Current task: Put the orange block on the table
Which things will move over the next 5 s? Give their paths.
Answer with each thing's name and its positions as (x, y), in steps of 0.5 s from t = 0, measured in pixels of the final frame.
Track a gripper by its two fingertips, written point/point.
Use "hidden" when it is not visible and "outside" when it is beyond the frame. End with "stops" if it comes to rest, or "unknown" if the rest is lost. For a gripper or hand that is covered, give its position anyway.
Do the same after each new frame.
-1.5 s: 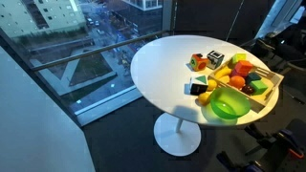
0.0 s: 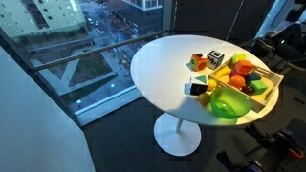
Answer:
gripper: outside/(293, 22) (300, 22)/(276, 25) (287, 34)/(264, 37) (283, 50)/(261, 53) (285, 56)/(263, 59) (285, 57)/(263, 60) (276, 59)/(255, 60) (265, 64)/(246, 63) (257, 65)/(239, 65) (253, 68)/(236, 67) (247, 69)/(237, 69)

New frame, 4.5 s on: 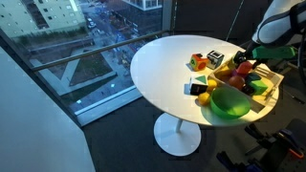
orange block: (243, 68) (242, 66) (235, 63) (227, 61) (224, 61) (223, 62) (217, 63) (208, 64) (204, 70) stops
gripper: (253, 68)/(236, 68) (247, 69)/(237, 68) (241, 65)/(231, 65) (232, 63)/(222, 64) (229, 63)/(219, 64) (229, 63)/(219, 64) (222, 65)/(212, 66) (213, 64)/(203, 66) (215, 63)/(200, 65) (217, 61)/(201, 64) (226, 55)/(211, 58)

